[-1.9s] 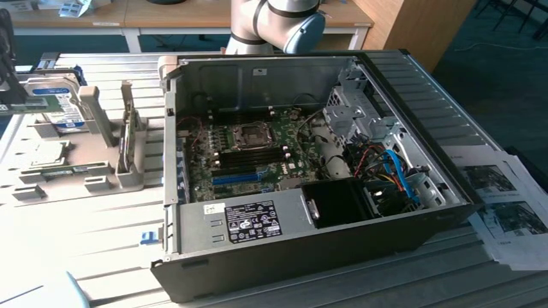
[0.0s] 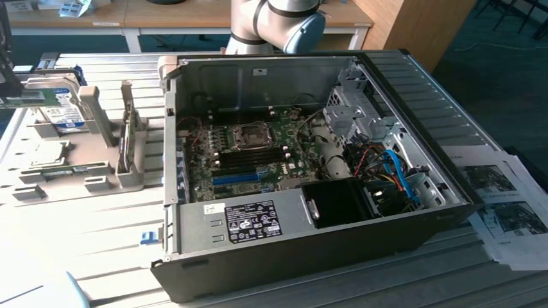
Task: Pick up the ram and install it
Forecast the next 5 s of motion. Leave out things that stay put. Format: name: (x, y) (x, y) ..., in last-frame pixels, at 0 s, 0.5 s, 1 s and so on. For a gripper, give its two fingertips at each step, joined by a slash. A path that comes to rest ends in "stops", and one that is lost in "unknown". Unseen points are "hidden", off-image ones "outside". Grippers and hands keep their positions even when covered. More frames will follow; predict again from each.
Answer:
green RAM stick: (0, 100) (3, 99) (12, 98) (23, 97) (34, 97) (45, 96) (55, 96) (66, 96) (77, 95) (87, 94) (98, 94)
gripper: (45, 93)/(45, 94) (50, 93)/(49, 94) (58, 93)/(58, 94) (69, 93)/(68, 94) (80, 92)/(79, 93) (90, 92)/(90, 93) (99, 92)/(99, 93) (109, 92)/(108, 93) (118, 92)/(117, 92) (127, 91)/(127, 92) (137, 91)/(136, 92)

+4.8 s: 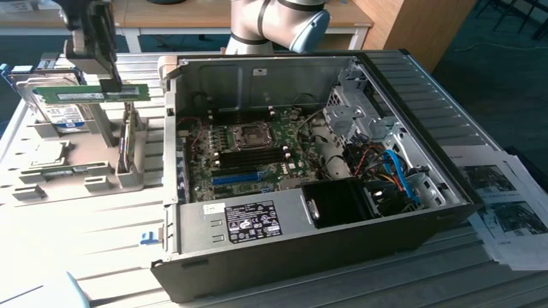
green RAM stick: (93, 94) (104, 94) (115, 92) (125, 92) (135, 91) (144, 91) (153, 91) (162, 91) (170, 90) (179, 90) (187, 89)
gripper: (133, 91)/(133, 92) (142, 91)/(142, 92) (152, 91)/(152, 91) (161, 90)/(161, 91) (170, 90)/(170, 91) (179, 90)/(179, 91) (187, 90)/(187, 91) (196, 90)/(196, 90) (204, 89)/(204, 90) (212, 89)/(212, 90) (220, 89)/(220, 90)

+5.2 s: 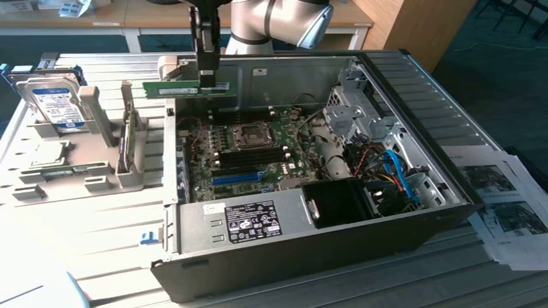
green RAM stick: (191, 89) (199, 88) (208, 88) (217, 87) (225, 87) (235, 87) (244, 87) (249, 86) stops
gripper: (223, 89)/(224, 90) (232, 89)/(232, 90) (240, 89)/(240, 89) (249, 88)/(249, 89) (257, 88)/(257, 89) (267, 88)/(267, 89) (276, 88)/(277, 89) (285, 88)/(285, 88) stops

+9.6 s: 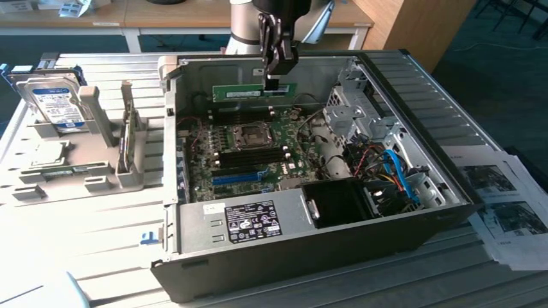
green RAM stick: (254, 92) (254, 94) (254, 95) (254, 96) (254, 97) (254, 98) (254, 99) stops

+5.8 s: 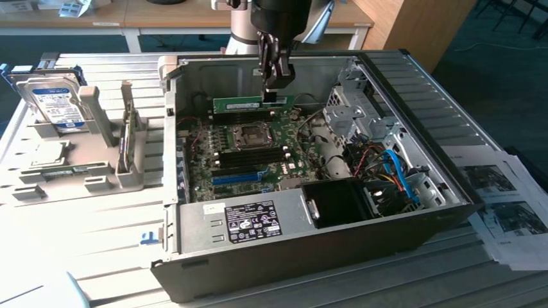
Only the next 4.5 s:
green RAM stick: (253, 105) (253, 105) (253, 106) (253, 107) (253, 110) (253, 114) (252, 117) (252, 120) (252, 122) (251, 124)
gripper: (286, 106)/(286, 106) (285, 106)/(286, 106) (285, 106)/(286, 107) (285, 107)/(285, 108) (285, 110)/(285, 111) (284, 114)/(284, 115) (283, 118)/(283, 119) (283, 120)/(283, 121) (282, 123)/(283, 123) (282, 125)/(282, 126)

